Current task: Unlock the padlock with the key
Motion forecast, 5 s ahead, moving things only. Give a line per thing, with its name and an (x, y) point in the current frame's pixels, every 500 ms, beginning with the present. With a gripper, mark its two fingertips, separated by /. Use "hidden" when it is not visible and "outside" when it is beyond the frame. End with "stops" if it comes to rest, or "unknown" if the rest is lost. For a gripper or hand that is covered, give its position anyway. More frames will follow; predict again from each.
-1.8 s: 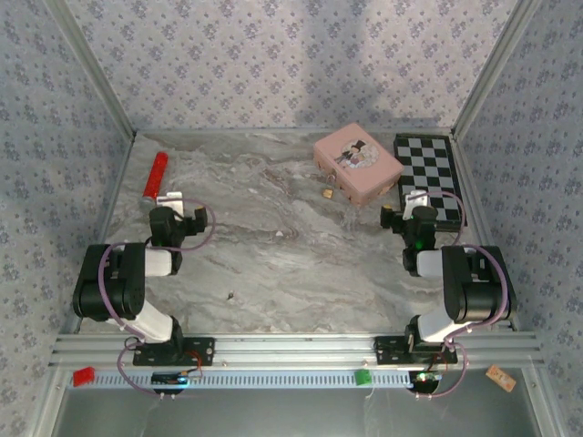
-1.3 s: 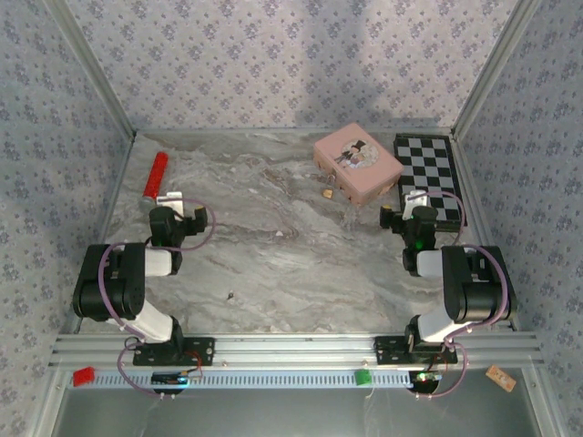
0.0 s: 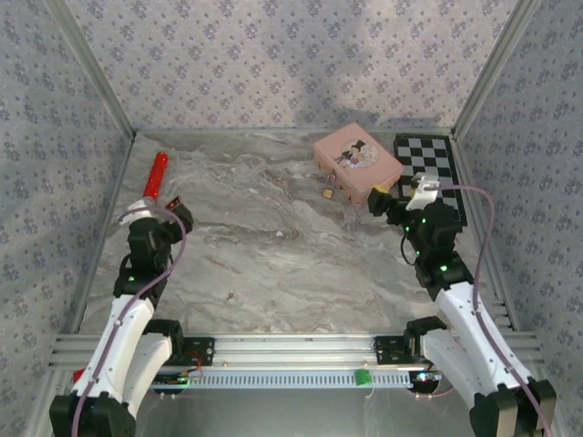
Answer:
robot's left gripper: (150, 225)/(178, 208) (161, 260)/(183, 238) (162, 255)/(186, 237) (147, 263)/(172, 243) (144, 268)/(170, 246) (144, 268)/(169, 246) (144, 268)/(169, 246) (144, 268)/(170, 246) (144, 268)/(170, 246) (158, 260)/(182, 241) (224, 228)/(249, 220)
robot's right gripper: (377, 186)/(409, 188) (346, 225)/(375, 229) (263, 271)/(290, 255) (232, 291)/(251, 275) (230, 294)/(243, 285) (230, 293)/(237, 288) (230, 293)/(237, 288) (232, 292)/(237, 288) (235, 290)/(237, 288) (264, 266)/(264, 266) (309, 225)/(309, 225)

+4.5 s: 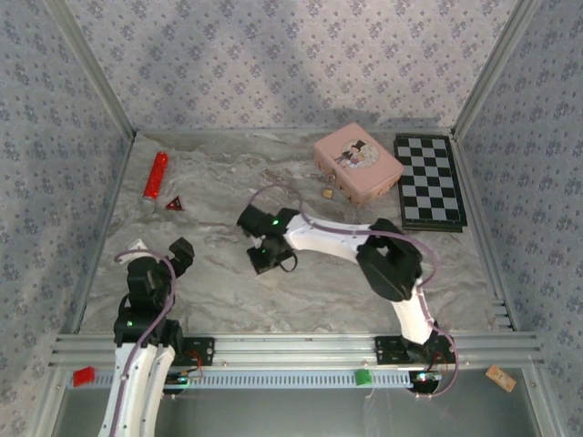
robot's left gripper: (157, 260)/(181, 241) (223, 228)/(248, 220) (269, 222)/(287, 220) (290, 206)/(302, 205) (297, 205)/(307, 205) (300, 207)/(308, 208) (301, 207)/(307, 208) (301, 208)/(306, 209) (289, 206)/(298, 206) (293, 209)/(300, 210) (295, 209)/(300, 210)
robot's right gripper: (263, 267)/(263, 267) (308, 226)/(309, 226) (314, 202)/(314, 202) (299, 206)/(299, 206) (295, 204)/(295, 204) (301, 198)/(301, 198) (302, 197)/(302, 197) (304, 200)/(304, 200) (302, 200)/(302, 200) (295, 197)/(295, 197) (295, 198)/(295, 198)

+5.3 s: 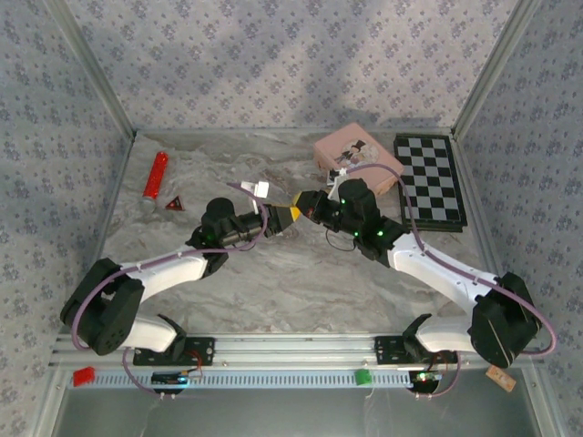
robot's left gripper: (295, 209)/(299, 210) (296, 210)/(298, 210) (296, 210)/(296, 211) (293, 212)/(293, 212) (291, 222)/(292, 223) (294, 221)/(294, 221) (291, 222)/(292, 222) (293, 222)/(293, 222) (295, 224)/(295, 225) (294, 226)/(294, 226) (291, 223)/(294, 232)
robot's right gripper: (296, 199)/(296, 199) (296, 200)/(296, 200) (298, 199)/(298, 199) (299, 200)/(299, 200) (316, 197)/(329, 204) (300, 221)/(308, 227) (299, 224)/(303, 229) (299, 221)/(302, 226) (297, 221)/(300, 225) (297, 224)/(298, 225) (300, 224)/(300, 224)

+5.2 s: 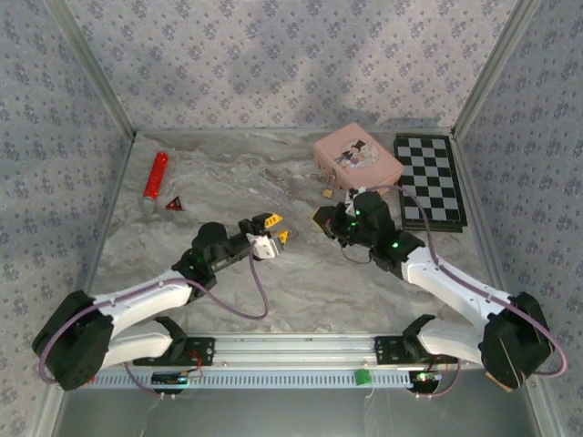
robot's left gripper: (282, 218)/(286, 230) (273, 197)/(282, 205) (288, 204)/(293, 204) (286, 198)/(289, 197) (287, 198)/(289, 198) (289, 199)/(290, 199) (289, 198)/(290, 198) (291, 197)/(291, 197) stops
robot's right gripper: (312, 216)/(312, 216) (309, 206)/(309, 206) (295, 199)/(296, 199) (294, 203)/(294, 203) (297, 200)/(297, 200) (296, 199)/(296, 199) (295, 200)/(295, 200) (295, 199)/(297, 198) (300, 203)/(304, 203) (300, 203)/(302, 202) (298, 202)/(299, 201)

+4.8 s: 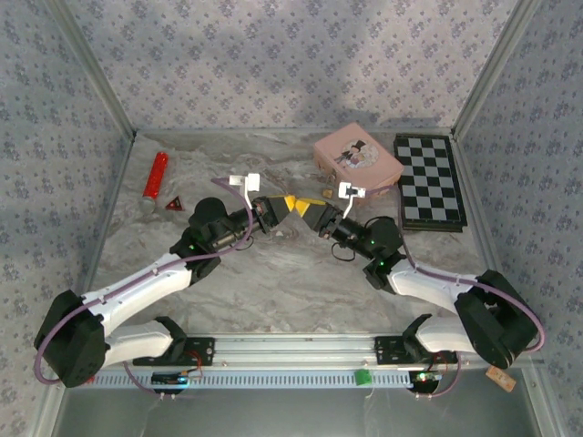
small metal key: (295, 201) (296, 199) (296, 199) (325, 198) (355, 208) (359, 216) (363, 217) (363, 218) (361, 215) (359, 213) (357, 212)
brass padlock: (328, 192) (328, 192) (328, 192) (328, 192) (328, 192) (328, 192) hidden hidden hidden hidden (310, 199)
pink tin case: (358, 164) (358, 164) (358, 164) (358, 164) (358, 164) (358, 164) (358, 164) (358, 164) (348, 166) (338, 167) (316, 174)
robot's left gripper: (294, 198)/(294, 198) (294, 198)/(295, 199) (290, 199)/(294, 200) (254, 184)/(269, 184) (287, 197)/(302, 198) (312, 195)/(325, 198) (318, 188)/(330, 189) (323, 185)/(335, 185) (330, 187)/(335, 187) (323, 187)/(326, 186) (290, 200)/(292, 200)
robot's right gripper: (298, 202)/(299, 201) (298, 201)/(298, 200) (299, 200)/(299, 200) (333, 201)/(333, 201) (359, 211)/(359, 211) (364, 219)/(364, 219) (367, 219)/(367, 219) (367, 220)/(367, 220) (368, 220)/(368, 220) (367, 219)/(367, 219) (363, 216)/(363, 216)

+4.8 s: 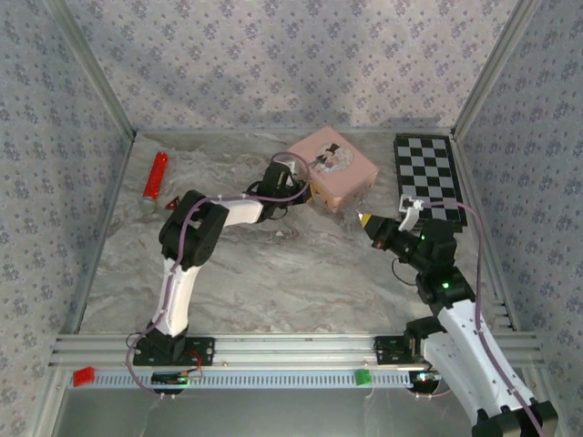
small metal key: (358, 212) (355, 211) (353, 210) (348, 213) (343, 215) (341, 226) (334, 243) (327, 242) (321, 241) (317, 240) (315, 240)
brass padlock: (310, 199) hidden hidden (315, 230) (313, 232) (312, 232) stops
pink tin case: (332, 168) (291, 182) (312, 185) (316, 188) (316, 189) (314, 192) stops
robot's left gripper: (306, 190)/(309, 190) (275, 211)/(277, 211) (310, 218)/(312, 218) (313, 223)/(315, 222) (313, 225)/(314, 224) (310, 225)/(311, 224) (311, 223)/(311, 222) (310, 221)/(311, 221) (309, 222)/(309, 221) stops
robot's right gripper: (364, 216)/(364, 216) (360, 214)/(361, 214) (359, 213)/(359, 213) (354, 216)/(354, 216) (349, 219)/(349, 219) (343, 229)/(343, 229) (337, 246)/(337, 246) (333, 244)/(333, 244) (323, 242)/(323, 242) stops

